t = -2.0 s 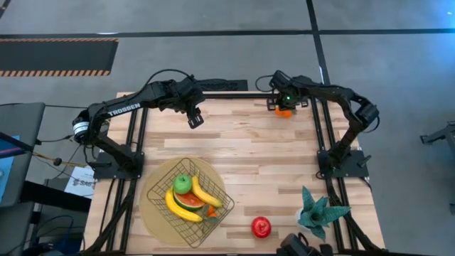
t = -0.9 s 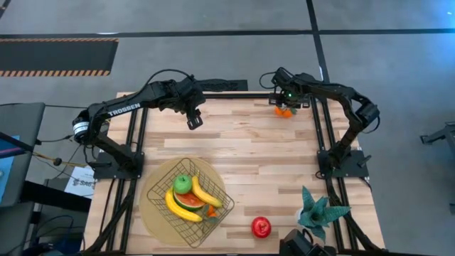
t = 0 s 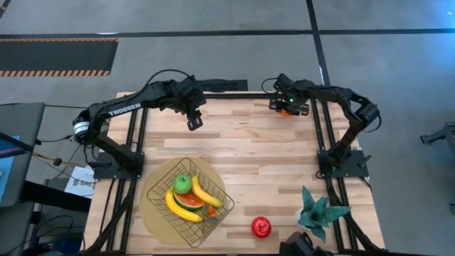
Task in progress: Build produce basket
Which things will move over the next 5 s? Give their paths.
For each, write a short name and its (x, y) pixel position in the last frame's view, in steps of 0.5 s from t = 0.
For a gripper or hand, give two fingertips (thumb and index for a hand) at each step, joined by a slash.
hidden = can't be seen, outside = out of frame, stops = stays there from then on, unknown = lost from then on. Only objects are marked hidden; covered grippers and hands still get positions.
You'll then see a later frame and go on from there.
human hand: outside outside outside outside outside outside (328, 235)/(340, 231) (323, 237)/(336, 232) (325, 236)/(338, 231) (334, 221)/(349, 217) (335, 203)/(349, 199)
robot's right gripper: (278, 112)/(287, 114) (278, 109)/(287, 111) (281, 109)/(284, 110) (280, 112)/(280, 112) (278, 117)/(282, 117) (265, 96)/(265, 96) (296, 65)/(296, 65) (296, 82)/(296, 82) (288, 78)/(288, 78) (302, 38)/(302, 38) (291, 46)/(291, 46)

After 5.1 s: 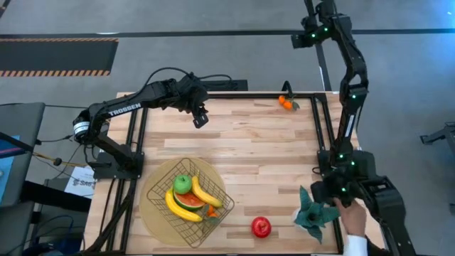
human hand: (336, 199)/(349, 195) (338, 211)/(350, 204) (299, 232)/(313, 226) outside outside outside outside outside outside outside outside
robot's left gripper: (204, 106)/(207, 111) (203, 103)/(206, 109) (203, 103)/(206, 109) (198, 107)/(202, 113) (197, 108)/(200, 114) (197, 108)/(200, 114) (197, 108)/(200, 114) (196, 109)/(199, 115) stops
robot's right gripper: (292, 45)/(292, 45) (299, 54)/(299, 54) (262, 63)/(262, 63) (260, 89)/(260, 89) (278, 102)/(278, 102) (274, 101)/(274, 101) (284, 105)/(284, 105) (283, 108)/(283, 108) (281, 101)/(281, 101) (283, 104)/(283, 104) (269, 108)/(269, 108)

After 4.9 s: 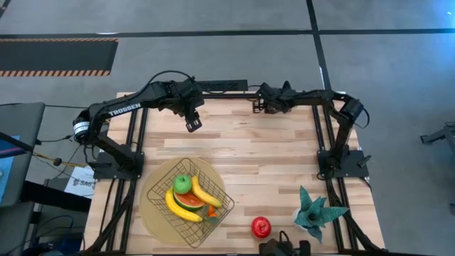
orange tangerines with leaves: hidden hidden (286, 102) (275, 106) hidden (268, 107) (268, 107) (268, 107) (267, 106) (265, 104) (255, 104)
robot's right gripper: (268, 108)/(268, 108) (287, 101)/(287, 101) (296, 99)/(296, 99) (278, 108)/(278, 108) (267, 116)/(267, 116) (270, 108)/(273, 107) (267, 104)/(276, 102) (270, 106)/(280, 104) (269, 106)/(276, 105) (270, 104)/(271, 104) (257, 100)/(257, 100)

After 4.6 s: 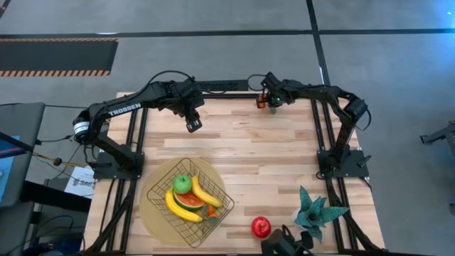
orange tangerines with leaves: (265, 104) (252, 104) (244, 114) (237, 144) (227, 165) (220, 161) (217, 158) (217, 163) (215, 168) (214, 172) (211, 179)
robot's left gripper: (196, 112)/(198, 118) (195, 113)/(197, 118) (195, 113)/(198, 118) (201, 130)/(203, 136) (212, 153)/(213, 160) (215, 163)/(214, 172) (217, 146)/(217, 155) (224, 152)/(223, 161) (224, 157)/(224, 161) (223, 156)/(223, 160) (210, 170)/(210, 173)
robot's right gripper: (269, 103)/(269, 103) (255, 100)/(255, 100) (252, 124)/(252, 124) (246, 156)/(246, 156) (235, 176)/(235, 176) (231, 168)/(231, 168) (228, 164)/(228, 164) (227, 163)/(227, 163) (227, 163)/(227, 163) (223, 165)/(225, 160) (242, 145)/(246, 134)

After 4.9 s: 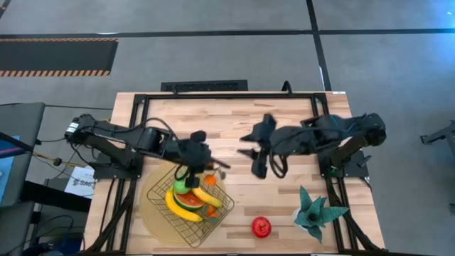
orange tangerines with leaves: (213, 176) (204, 191) (196, 207) stops
robot's left gripper: (216, 162)/(215, 166) (193, 193)/(194, 196) (191, 194)/(191, 198) (192, 185)/(196, 196) (218, 159)/(222, 172) (202, 140)/(207, 153) (196, 139)/(199, 153) stops
robot's right gripper: (236, 152)/(239, 141) (250, 134)/(255, 124) (252, 136)/(255, 126) (255, 138)/(259, 128) (269, 151)/(274, 142) (266, 202)/(272, 194) (256, 234)/(265, 230) (260, 235)/(269, 232) (258, 232)/(267, 229) (264, 227)/(273, 224) (263, 229)/(270, 225)

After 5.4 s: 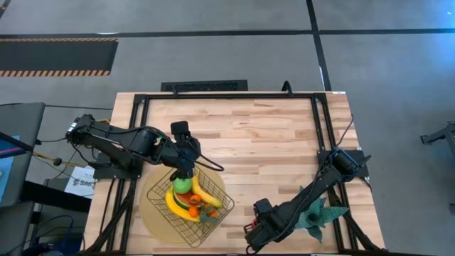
robot's right gripper: (263, 229)/(270, 226) (260, 229)/(267, 226) (261, 227)/(267, 225) (262, 227)/(269, 225) (261, 229)/(267, 226) (262, 228)/(265, 227) (261, 221)/(261, 221) (257, 211)/(257, 211) (256, 228)/(262, 224) (257, 235)/(265, 231) (256, 232)/(263, 229)

